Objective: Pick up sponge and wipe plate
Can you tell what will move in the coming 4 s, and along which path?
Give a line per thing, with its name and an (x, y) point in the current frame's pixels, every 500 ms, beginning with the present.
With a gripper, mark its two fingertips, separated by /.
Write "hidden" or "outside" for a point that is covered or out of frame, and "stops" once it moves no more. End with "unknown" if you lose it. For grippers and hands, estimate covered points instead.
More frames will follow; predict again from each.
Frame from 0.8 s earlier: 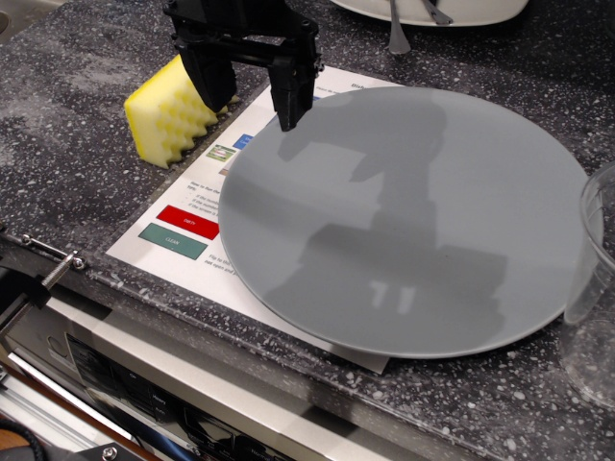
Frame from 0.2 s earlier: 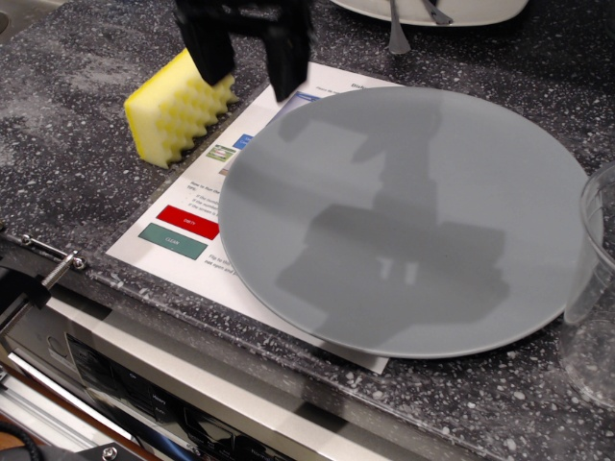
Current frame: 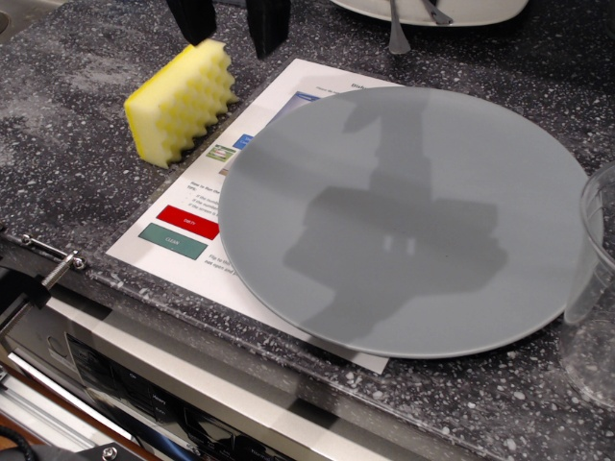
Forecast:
yellow sponge: (180, 102) (180, 102) (180, 102) (180, 102) (180, 102) (189, 88) (199, 75) (242, 118) (285, 161)
black robot gripper: (195, 44)/(261, 58) (184, 39)/(247, 53) (154, 36)/(214, 50) (154, 62)/(213, 76) (155, 85)/(213, 99) (167, 68)/(213, 80) (180, 52)/(212, 61) (223, 93)/(256, 103) (267, 135)/(300, 144)

